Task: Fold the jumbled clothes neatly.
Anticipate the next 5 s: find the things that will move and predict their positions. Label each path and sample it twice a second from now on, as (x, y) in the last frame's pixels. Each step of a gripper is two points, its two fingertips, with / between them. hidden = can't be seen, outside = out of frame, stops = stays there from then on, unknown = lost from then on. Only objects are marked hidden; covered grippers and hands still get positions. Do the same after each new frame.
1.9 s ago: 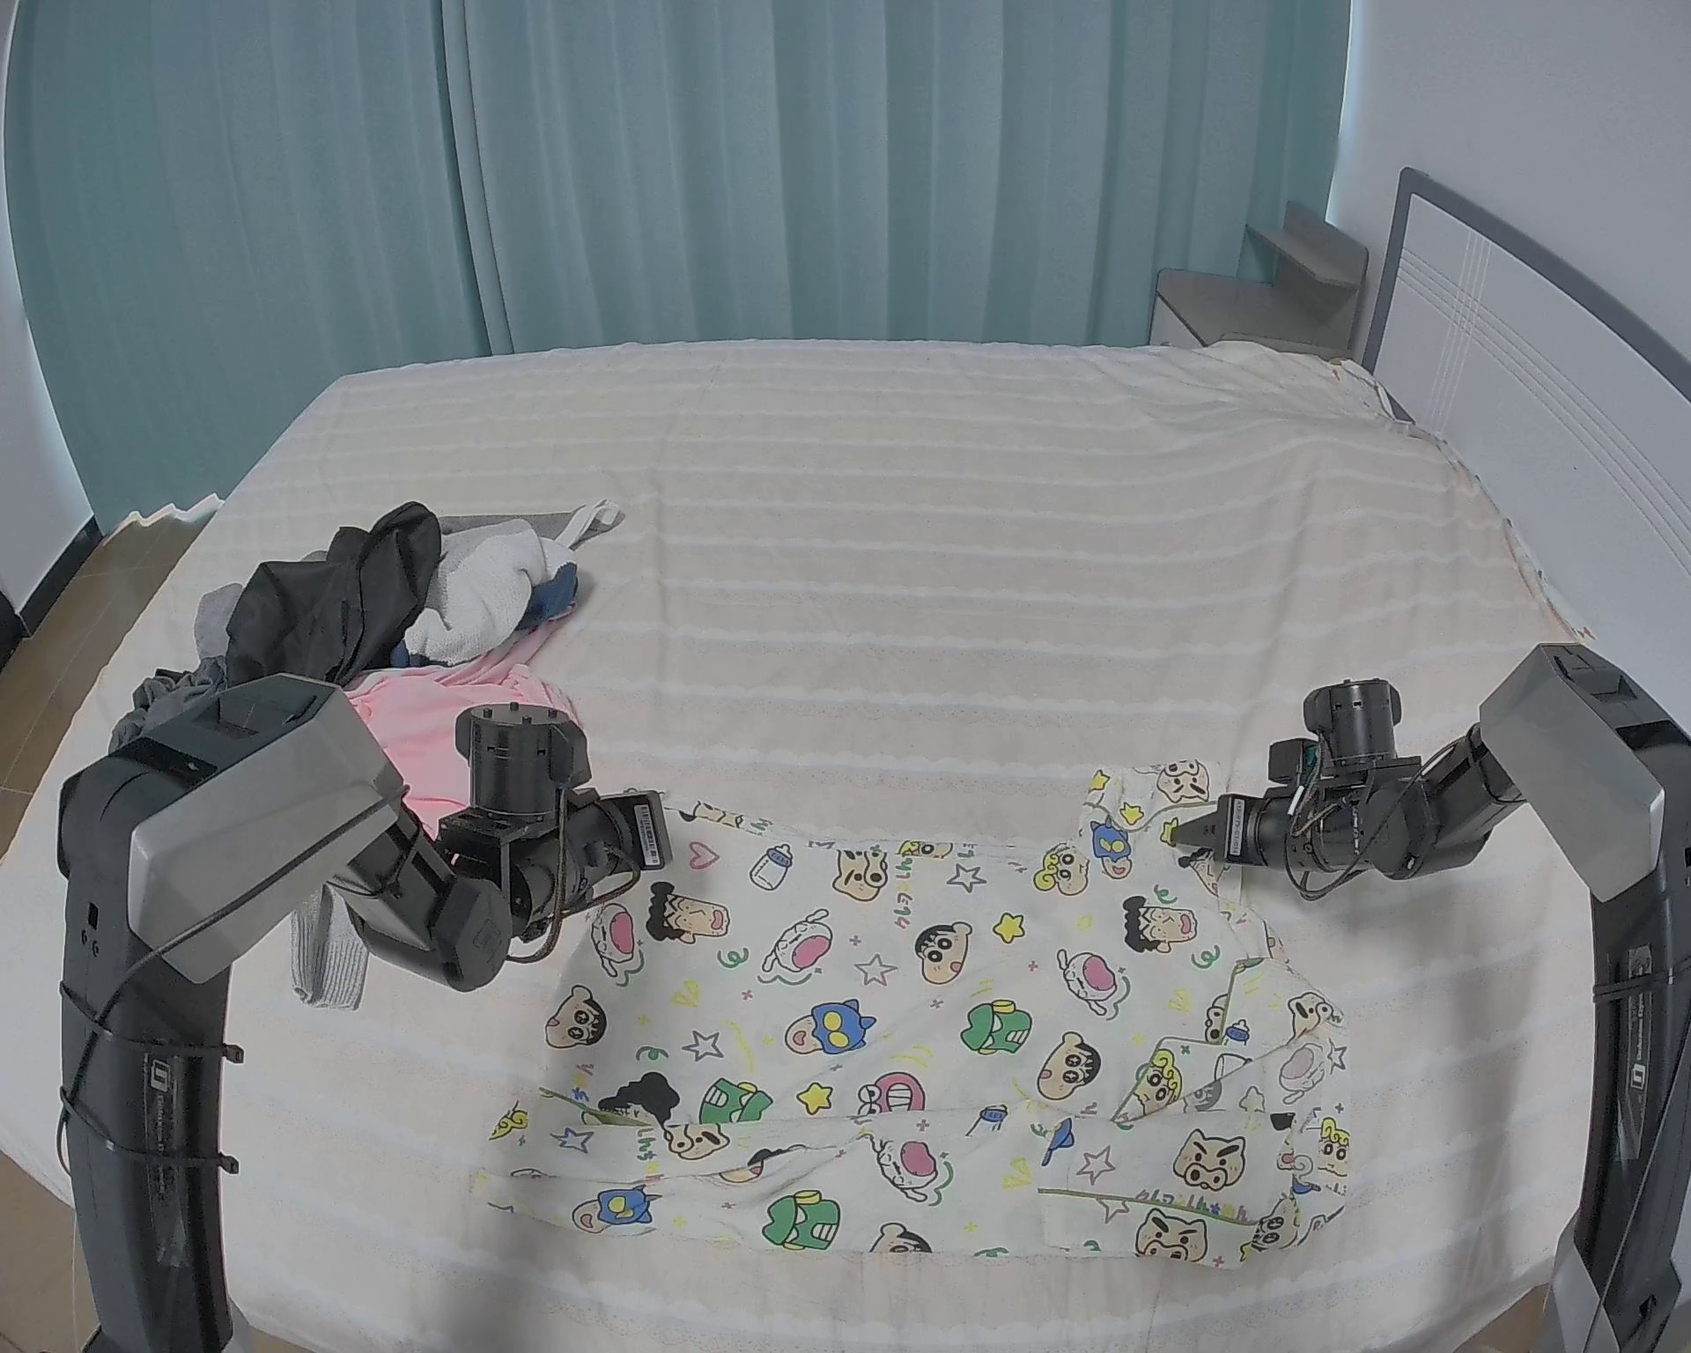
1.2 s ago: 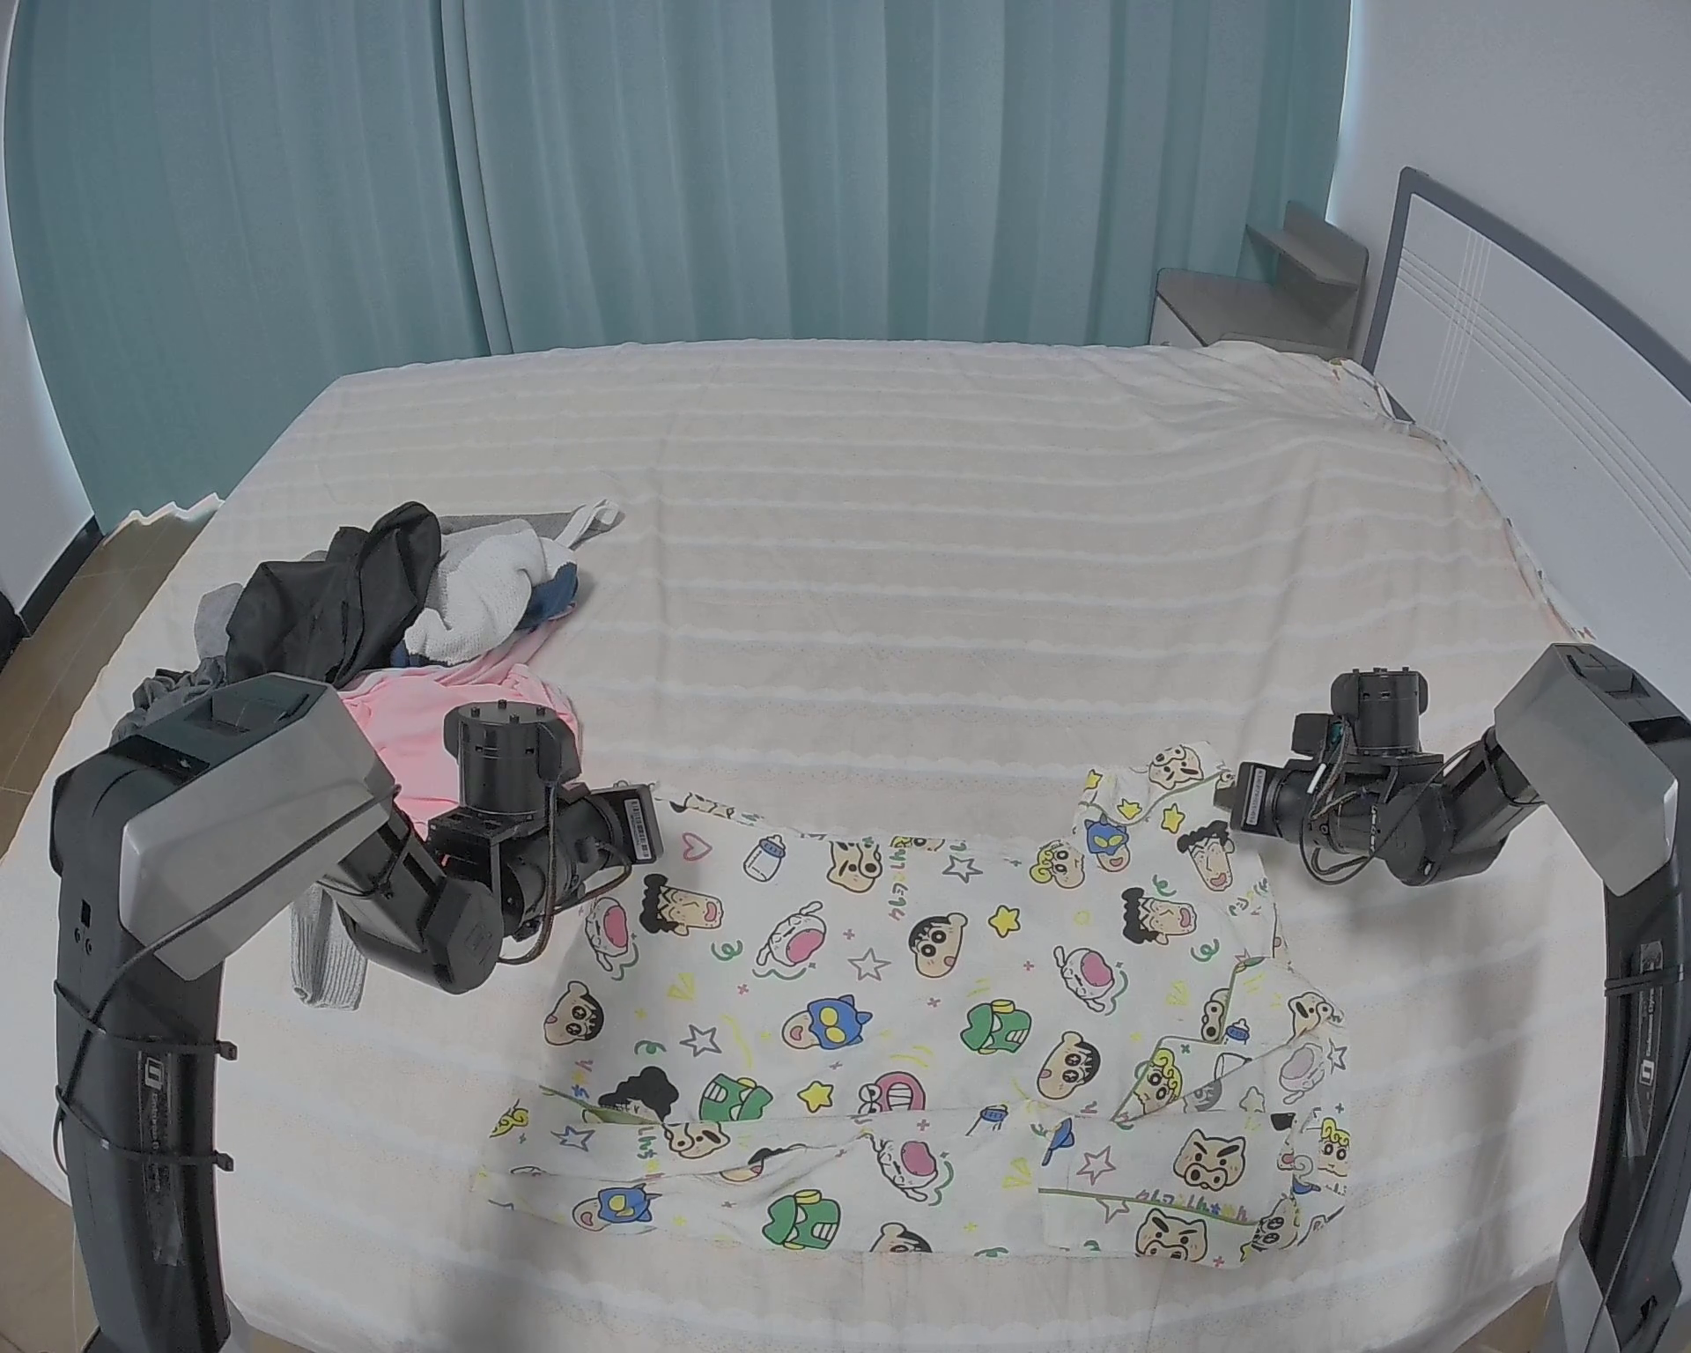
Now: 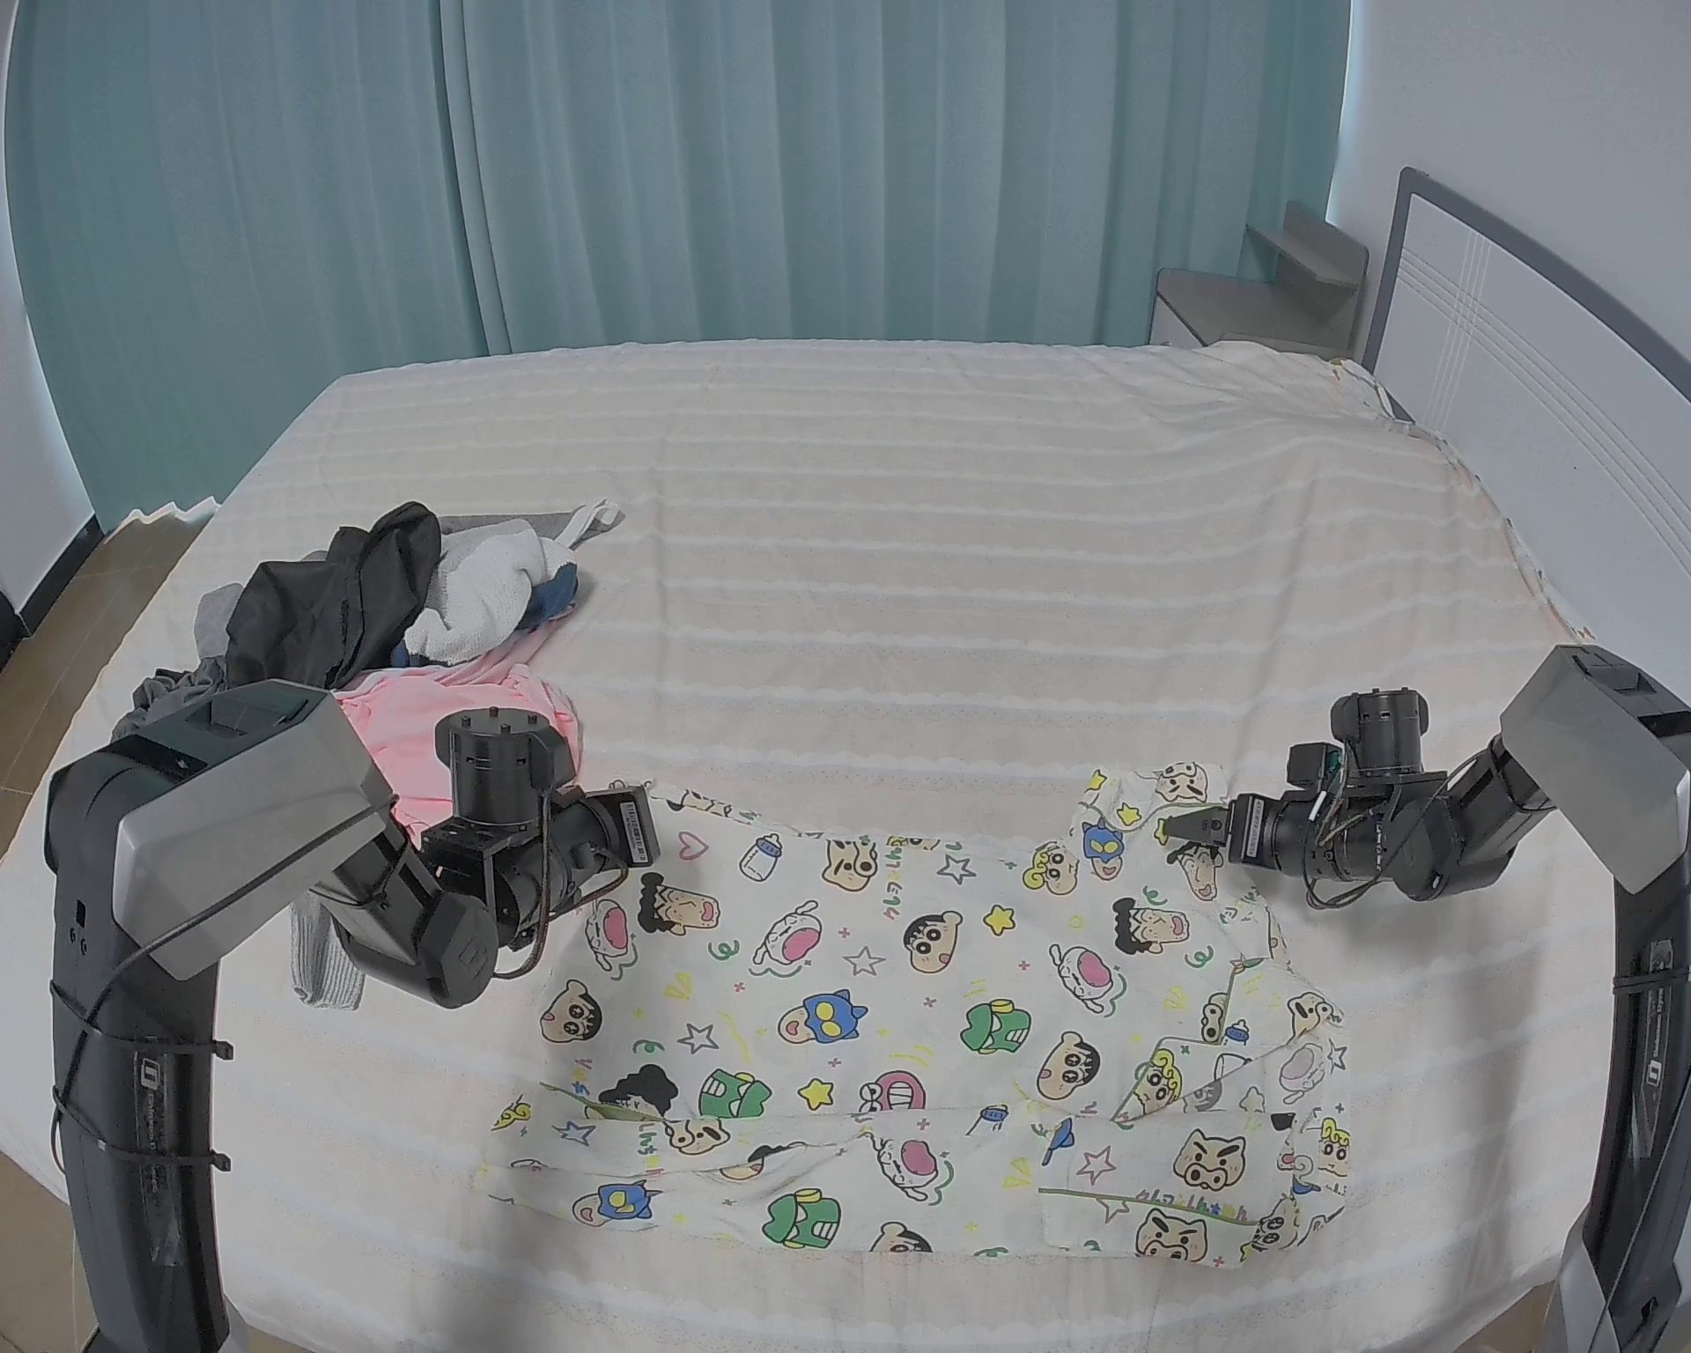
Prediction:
robot's left gripper: (619, 791)/(624, 790) (618, 794)/(623, 794) (612, 800)/(617, 800) (603, 784)/(608, 784) (597, 765)/(602, 764) (588, 777)/(593, 777) (593, 797)/(598, 797) (596, 796)/(601, 796) (595, 801)/(600, 801) (586, 760)/(591, 760) (579, 720)/(584, 720)
robot's right gripper: (1167, 813)/(1242, 830) (1153, 825)/(1229, 839) (1177, 837)/(1181, 837) (1203, 795)/(1206, 795) (1203, 796)/(1207, 797) (1210, 812)/(1213, 813) (1224, 830)/(1228, 831) (1156, 823)/(1224, 837) (1128, 827)/(1177, 836) (1164, 782)/(1167, 783) (1175, 752)/(1179, 753)

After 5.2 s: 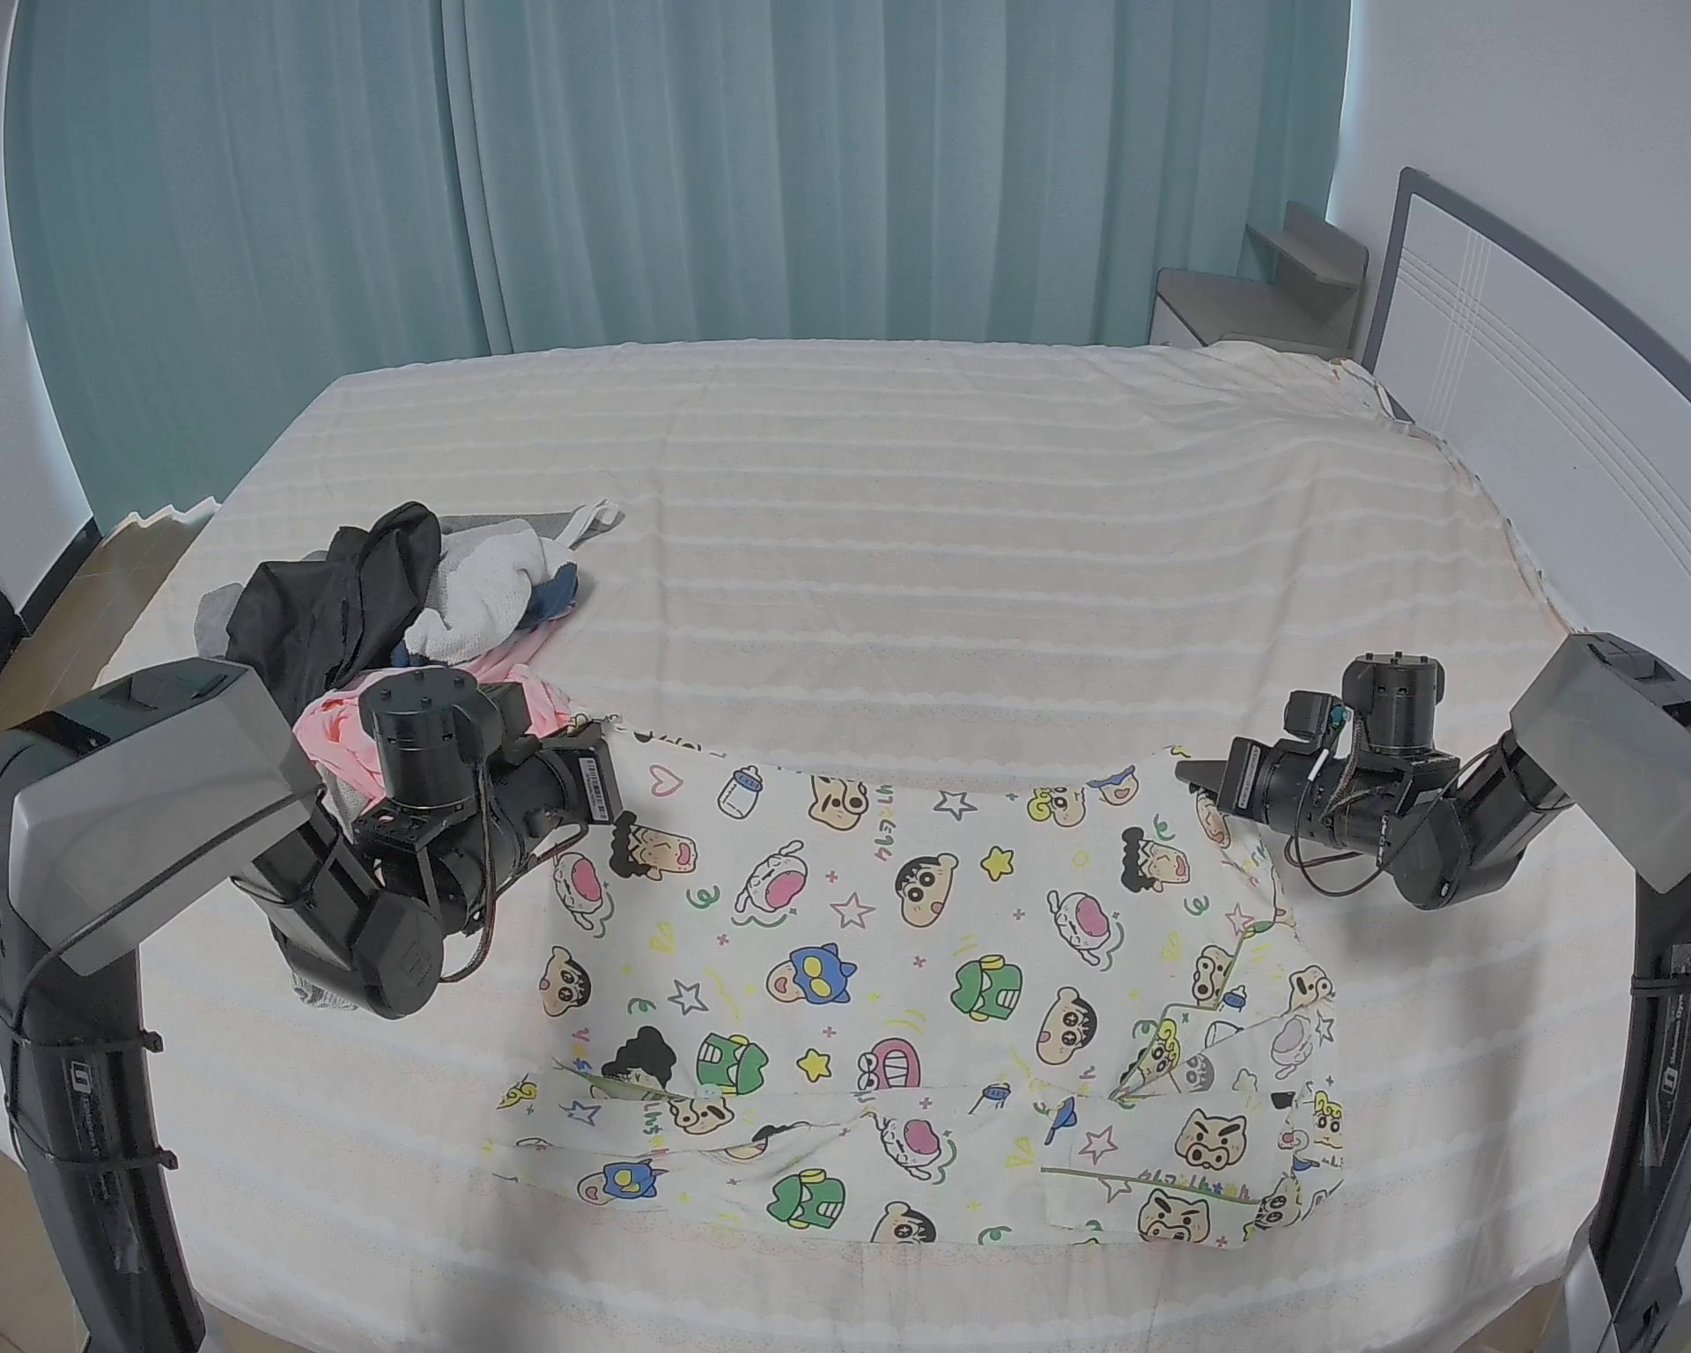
white cartoon-print shirt: (925, 1004) (919, 1035) (919, 1067) (919, 1087) stops
robot's left gripper: (579, 721)/(584, 721) (575, 785)/(580, 785) (567, 898)/(572, 899) (566, 988)/(571, 989) (575, 1040)/(580, 1042) (520, 1024)/(630, 1060) (470, 1037)/(577, 1036) (465, 1024)/(540, 965) (478, 1072)/(550, 1007) (484, 1090)/(558, 1028) (487, 1096)/(561, 1034)
robot's right gripper: (1179, 754)/(1182, 755) (1203, 810)/(1206, 811) (1222, 923)/(1225, 923) (1219, 1003)/(1222, 1002) (1224, 1047)/(1227, 1046) (1199, 1086)/(1265, 1050) (1252, 1037)/(1322, 1006) (1257, 919)/(1330, 900) (1193, 976)/(1276, 957) (1212, 1003)/(1294, 986) (1190, 980)/(1274, 934)

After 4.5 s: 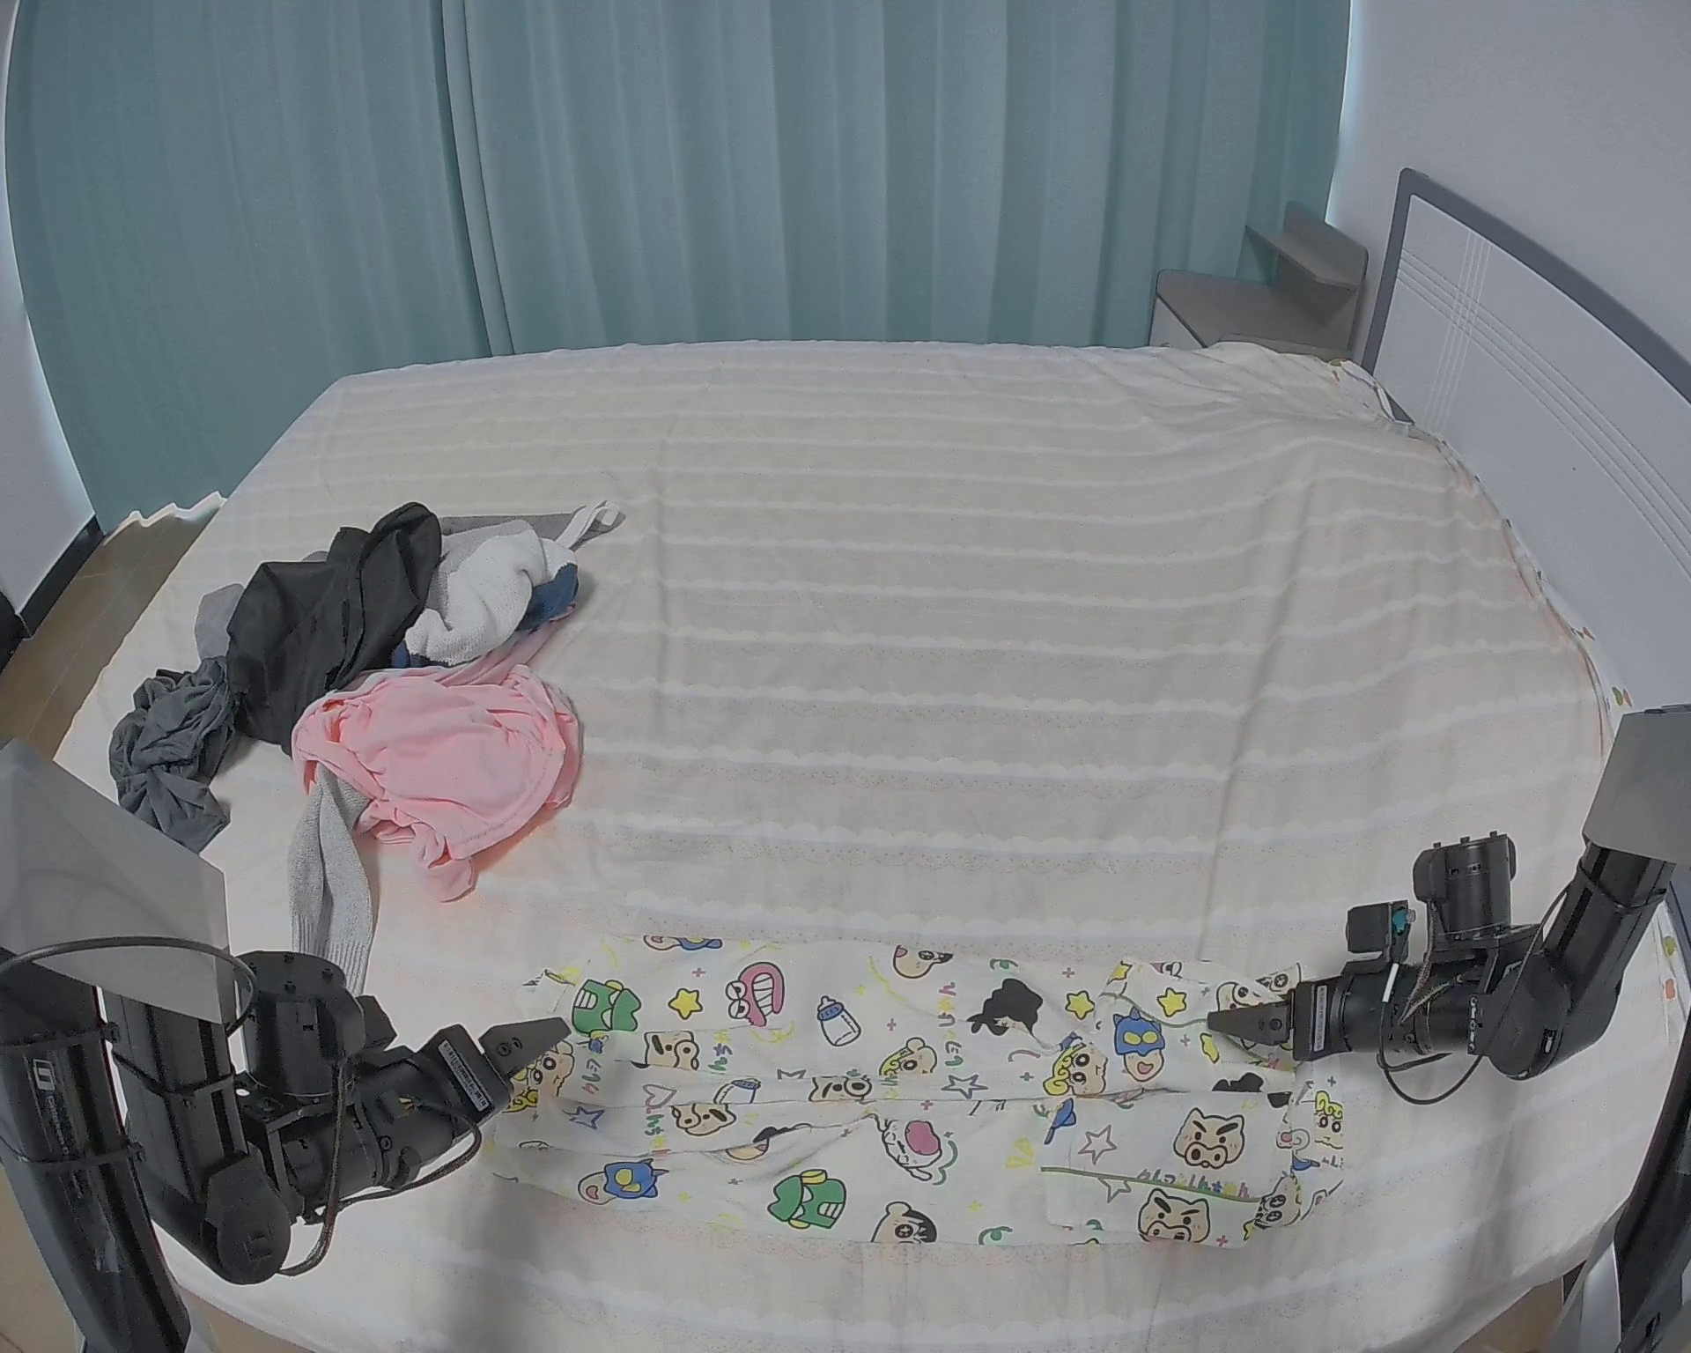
robot's right gripper: (1212, 1003)/(1294, 986) (1190, 980)/(1274, 934) (1160, 1004)/(1240, 941) (1139, 1028)/(1217, 961) (1140, 1030)/(1218, 965) (1160, 1026)/(1210, 984) (1190, 1001)/(1193, 998) (1179, 955)/(1183, 951) (1159, 955)/(1190, 930) (1175, 946)/(1261, 885) (1230, 1006)/(1316, 948)

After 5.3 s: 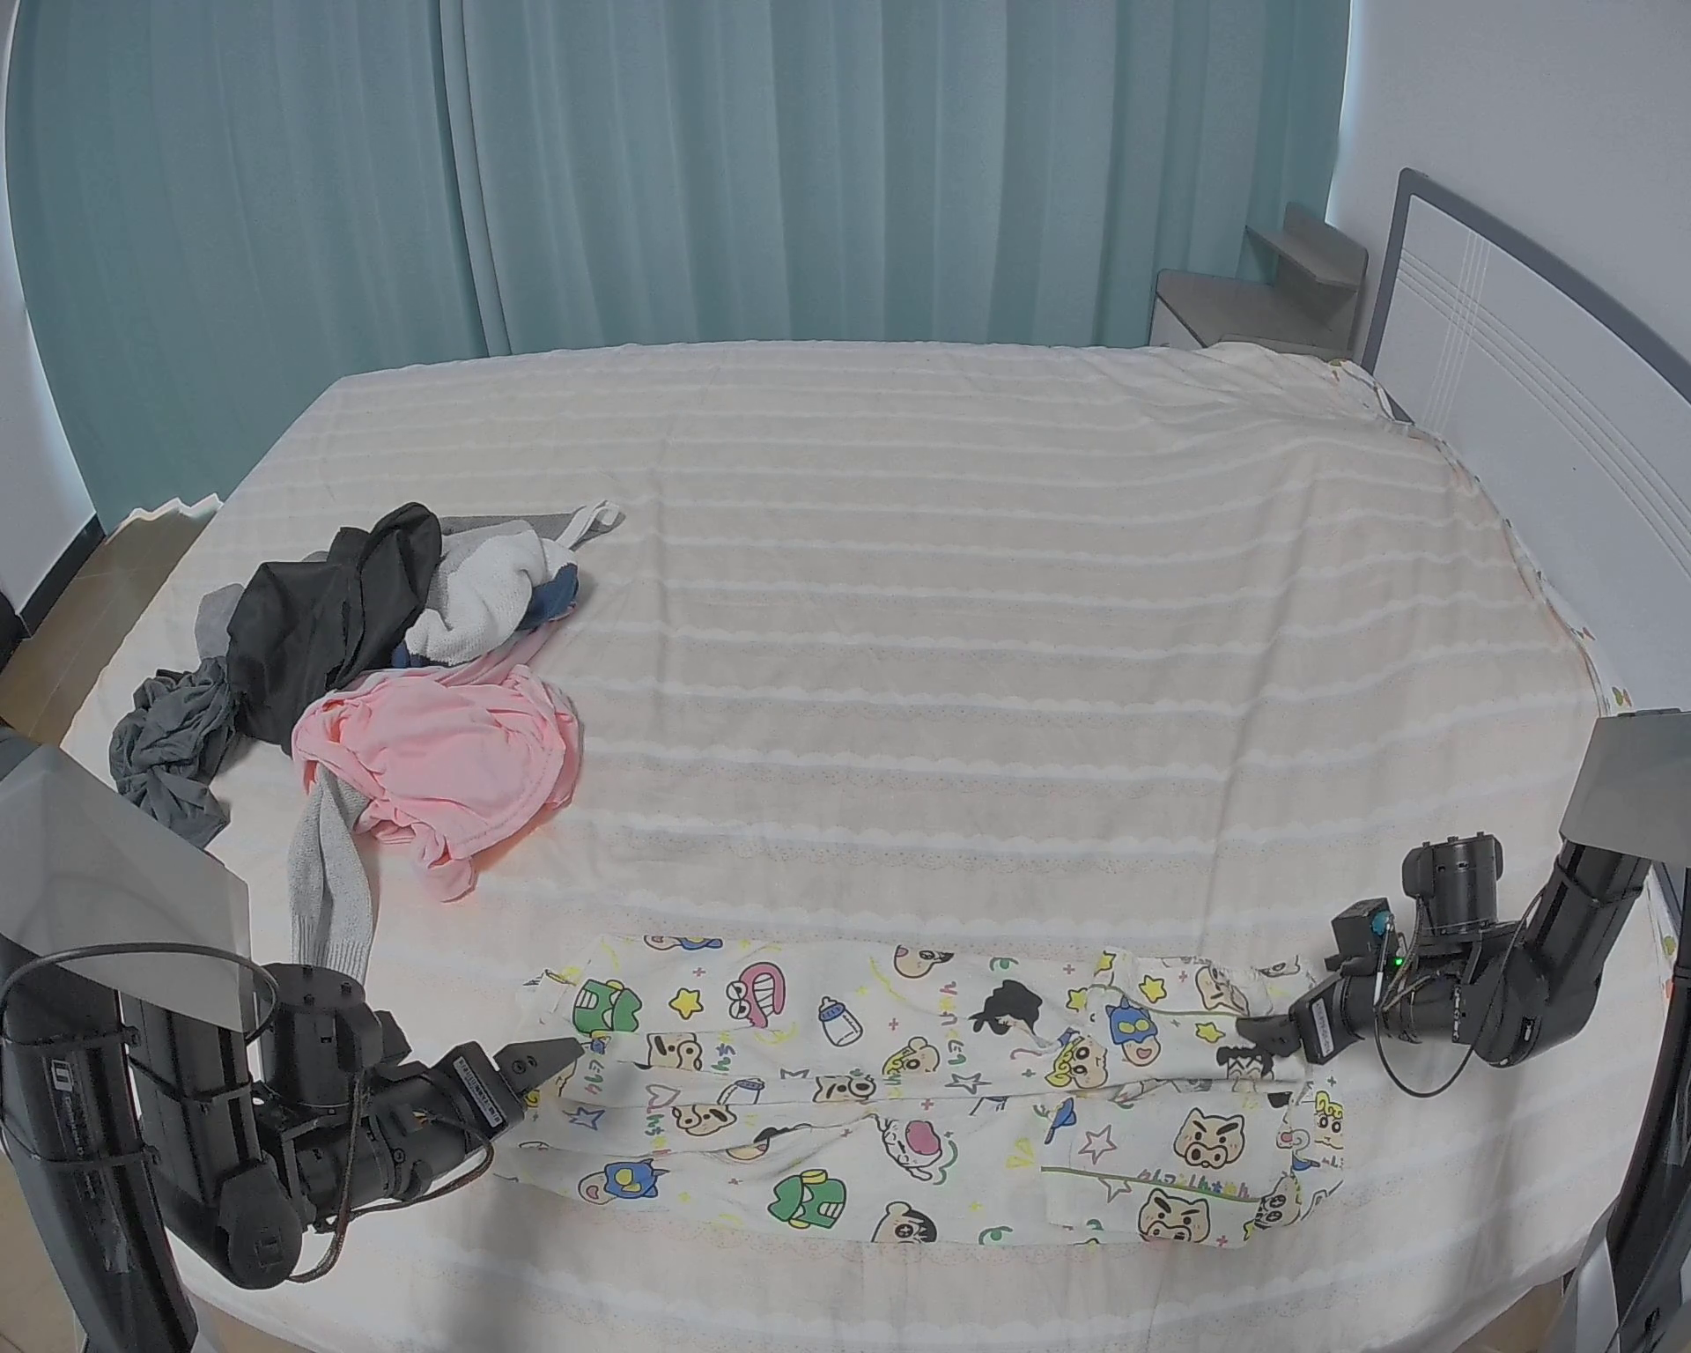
robot's left gripper: (495, 1108)/(572, 1048) (482, 1099)/(570, 1053) (466, 1051)/(579, 1049) (494, 1013)/(614, 1012) (516, 965)/(640, 982) (501, 1023)/(622, 1060) (443, 1036)/(563, 1071) (407, 1030)/(526, 1057) (419, 1026)/(529, 1040) (450, 1010)/(555, 1022) (500, 1040)/(607, 1061)
robot's right gripper: (1242, 1007)/(1328, 950) (1301, 929)/(1395, 878) (1453, 883)/(1553, 855) (1514, 837)/(1604, 826) (1504, 847)/(1593, 839) (1492, 865)/(1582, 852) (1483, 879)/(1574, 865) (1483, 880)/(1573, 865) (1483, 880)/(1573, 866) (1483, 879)/(1574, 864) (1470, 885)/(1561, 866)

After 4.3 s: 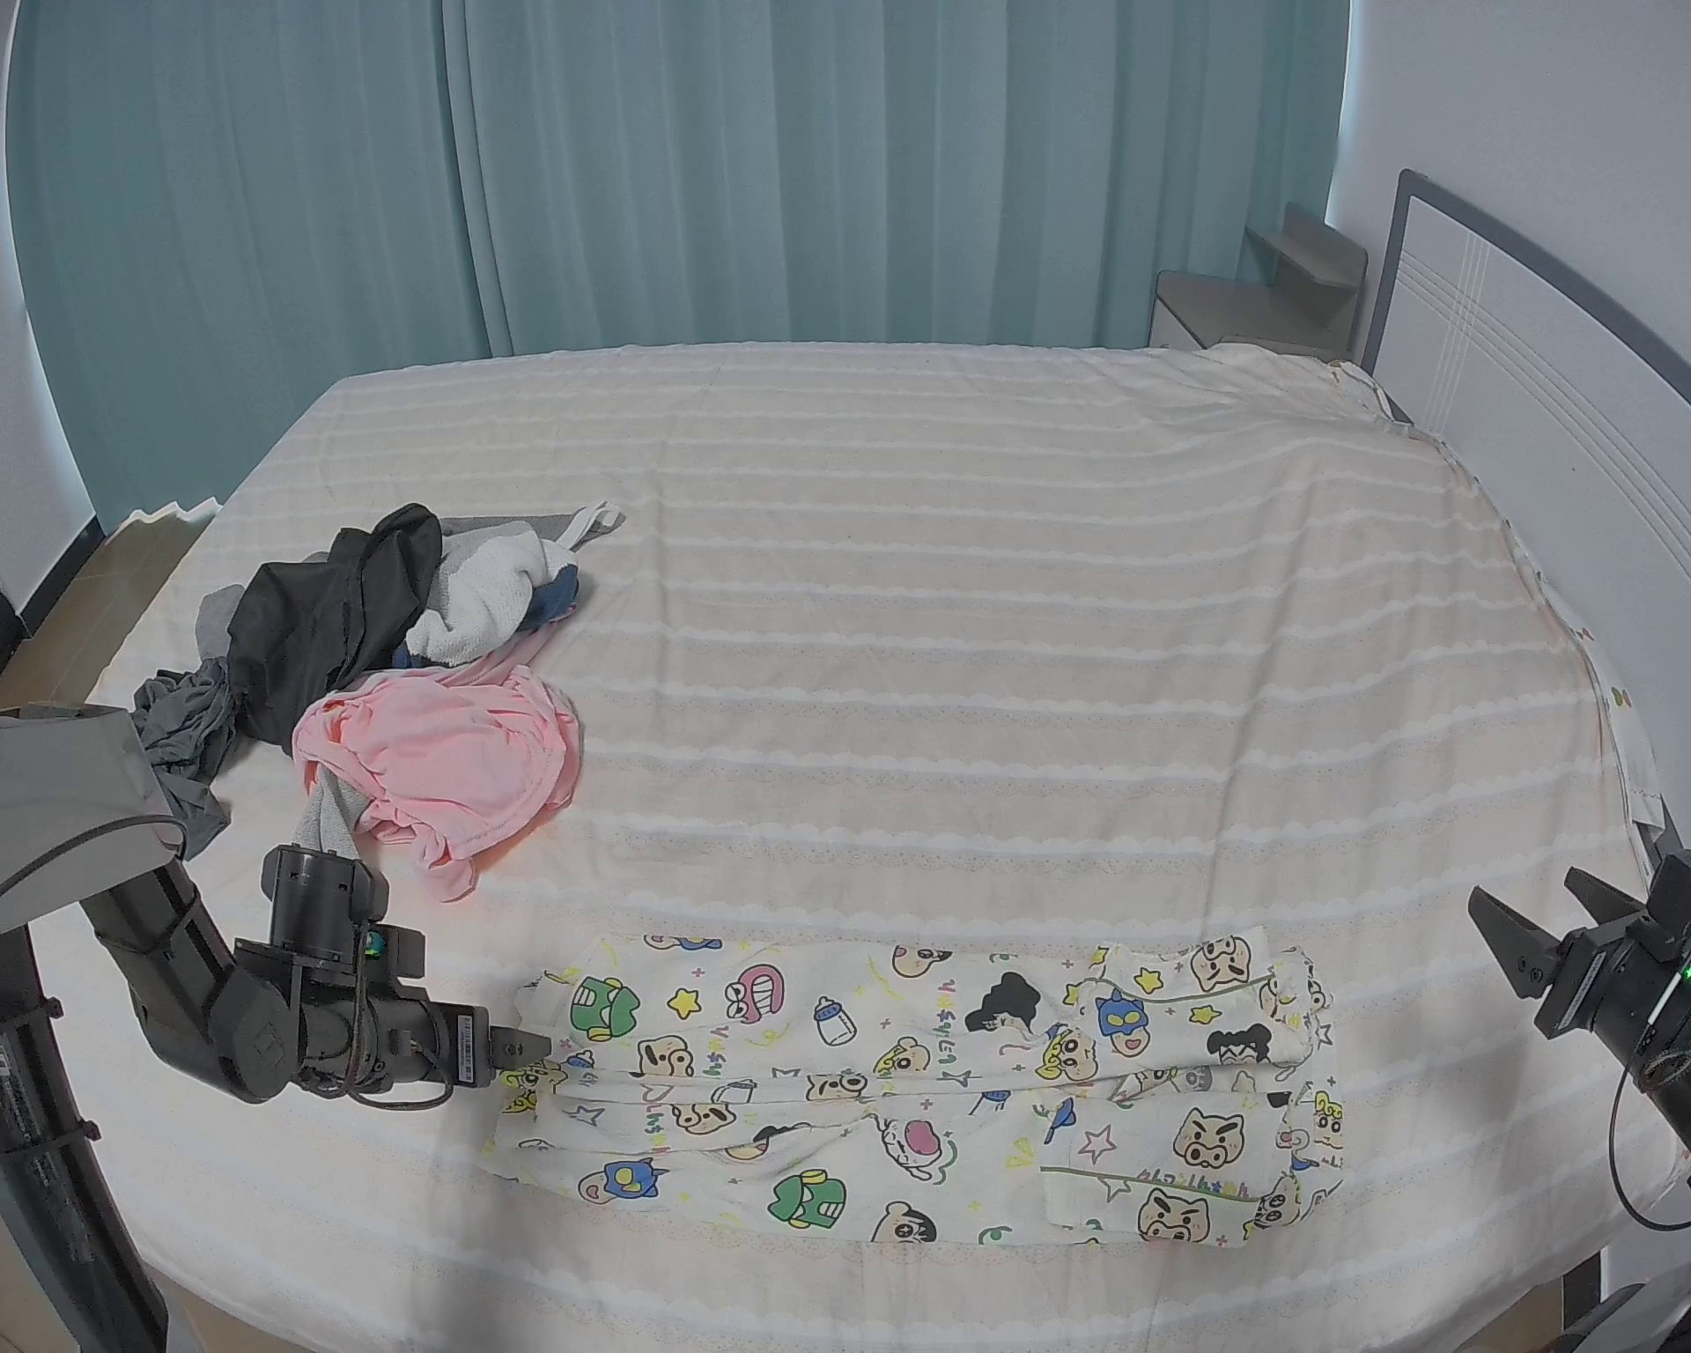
white cartoon-print shirt: (919, 1089) (919, 1089) (919, 1089) (919, 1089) (919, 1089) (915, 1087) (904, 1084) (893, 1081) (817, 1072) (746, 1063) (713, 1054)
robot's left gripper: (434, 1029)/(541, 1041) (482, 1042)/(587, 1059) (511, 1031)/(619, 1054) (514, 1027)/(623, 1048) (539, 1047)/(646, 1067) (573, 1058)/(643, 1072) (598, 1064)/(605, 1065) (541, 1022)/(548, 1023) (464, 1003)/(471, 1003) (341, 974)/(346, 973) (333, 958)/(338, 956)
robot's right gripper: (1483, 879)/(1574, 864) (1472, 884)/(1563, 865) (1449, 897)/(1540, 870) (1421, 916)/(1503, 883) (1410, 936)/(1492, 900) (1411, 936)/(1492, 900) (1411, 937)/(1490, 904) (1416, 934)/(1495, 899) stops

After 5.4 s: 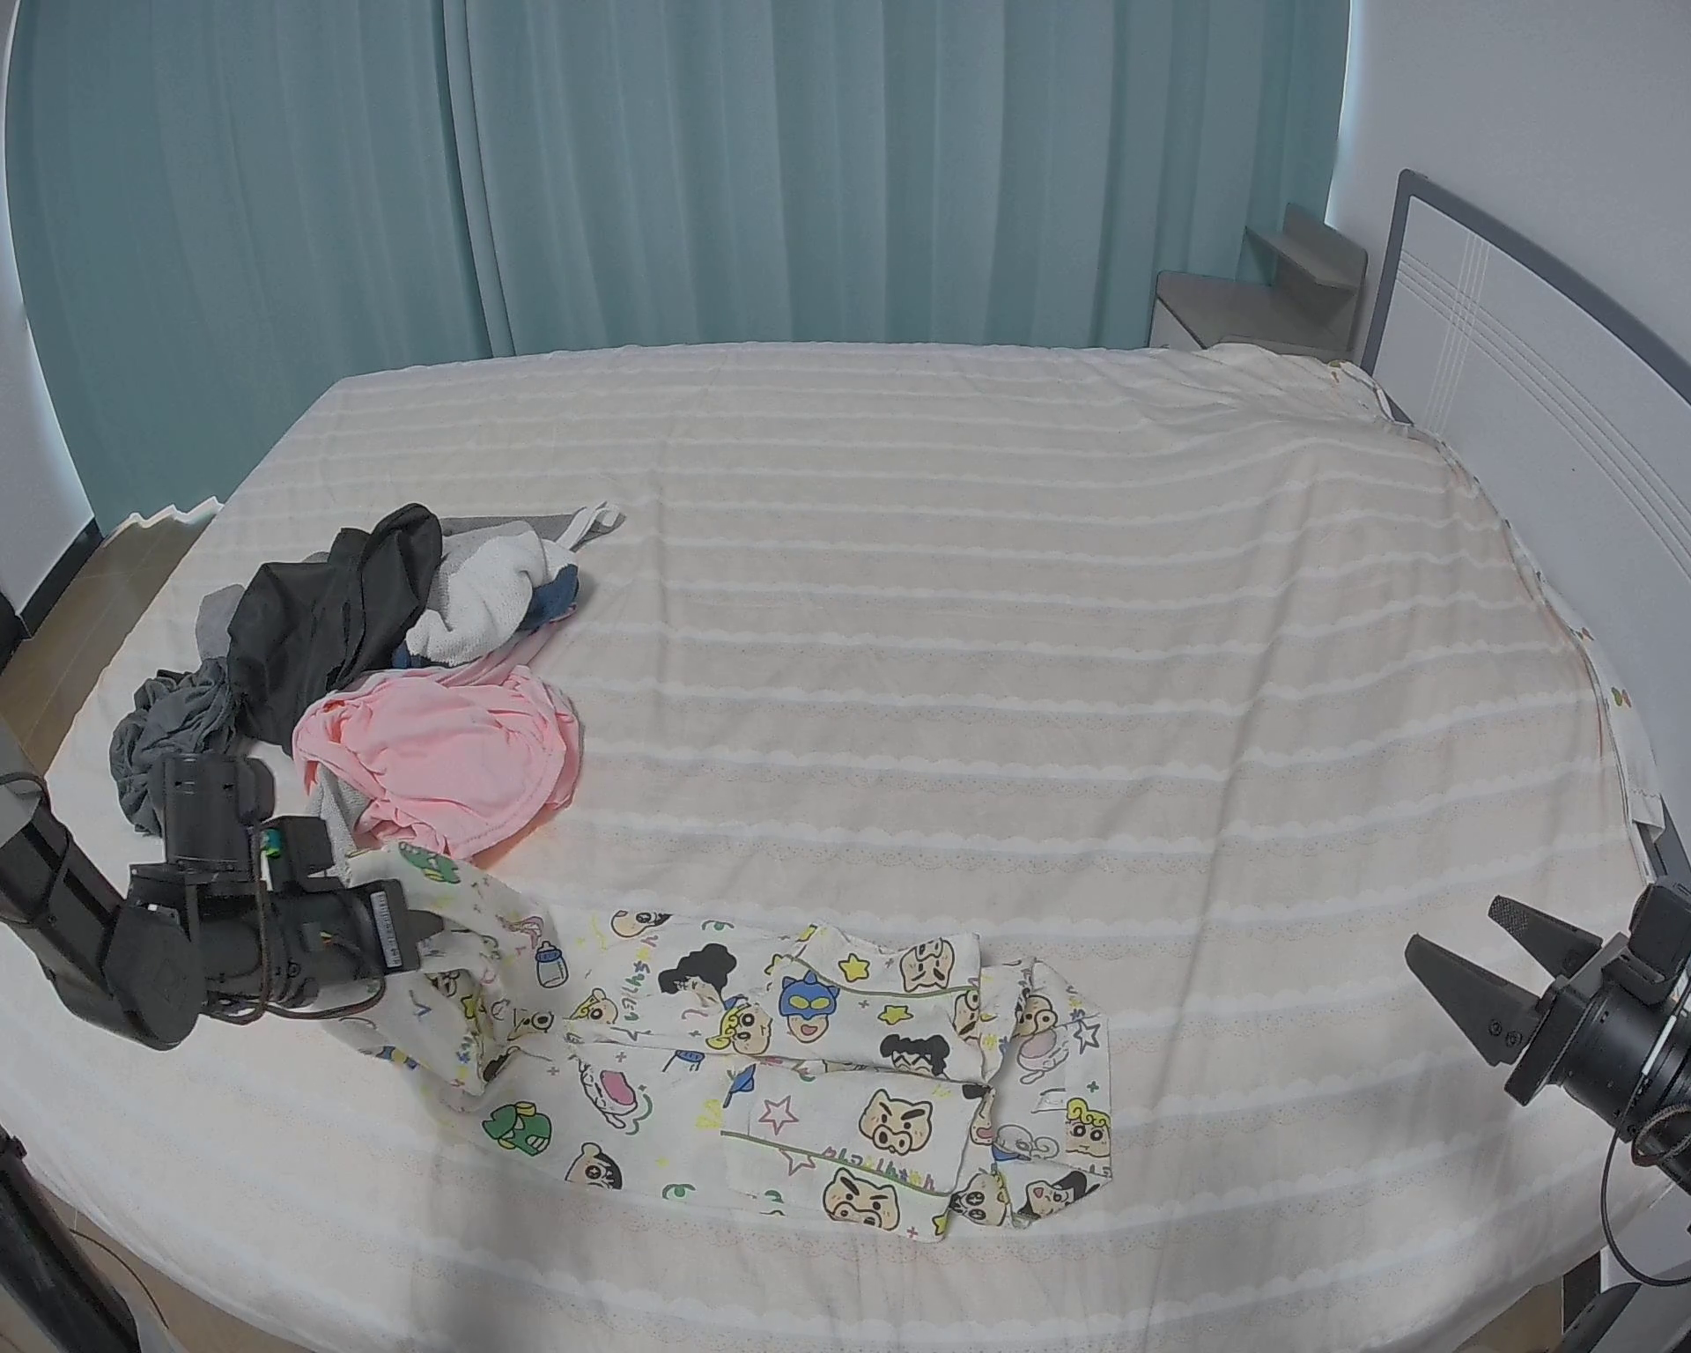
white cartoon-print shirt: (735, 1052) (787, 1039) (861, 1052) (872, 1058) (882, 1065) stops
robot's left gripper: (431, 919)/(437, 918) (635, 889)/(644, 889) (862, 931)/(873, 932) (939, 949)/(949, 950) (901, 923)/(1052, 924) (753, 916)/(896, 897) (534, 1045)/(620, 993) (499, 1069)/(565, 1004) (504, 1083)/(571, 1019) stops
robot's right gripper: (1426, 926)/(1502, 893) (1426, 925)/(1502, 892) (1423, 929)/(1499, 895) (1423, 929)/(1499, 895) (1422, 930)/(1498, 896) (1408, 944)/(1484, 906) (1192, 1028)/(1284, 994) (977, 1121)/(1087, 1088) (902, 1146)/(1015, 1113) (884, 1148)/(996, 1119) (966, 1144)/(971, 1143)

